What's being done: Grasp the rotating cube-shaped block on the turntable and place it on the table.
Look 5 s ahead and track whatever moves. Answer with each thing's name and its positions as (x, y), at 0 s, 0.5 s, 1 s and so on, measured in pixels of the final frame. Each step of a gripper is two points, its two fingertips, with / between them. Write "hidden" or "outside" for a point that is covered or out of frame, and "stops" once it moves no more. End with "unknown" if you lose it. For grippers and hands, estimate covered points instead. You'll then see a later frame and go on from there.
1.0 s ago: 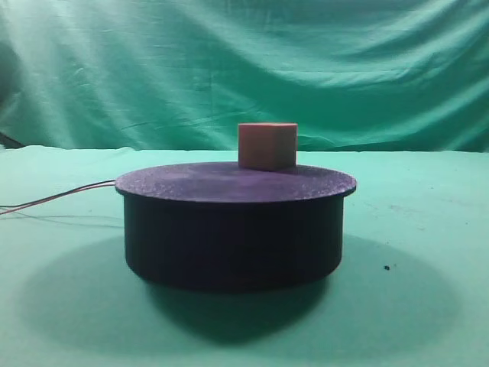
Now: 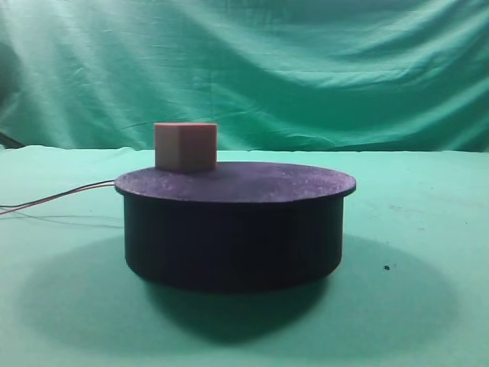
pink cube block: (186, 147) (169, 151) (170, 157) (208, 161) (273, 160) (308, 156) (324, 144) (433, 57) (465, 188) (465, 225) (465, 225)
black robot gripper: outside outside outside outside (342, 73)/(384, 83) (259, 84)/(373, 111) (288, 124)/(351, 124) (405, 49)/(458, 44) (433, 171)/(482, 166) (410, 164)/(487, 163) outside

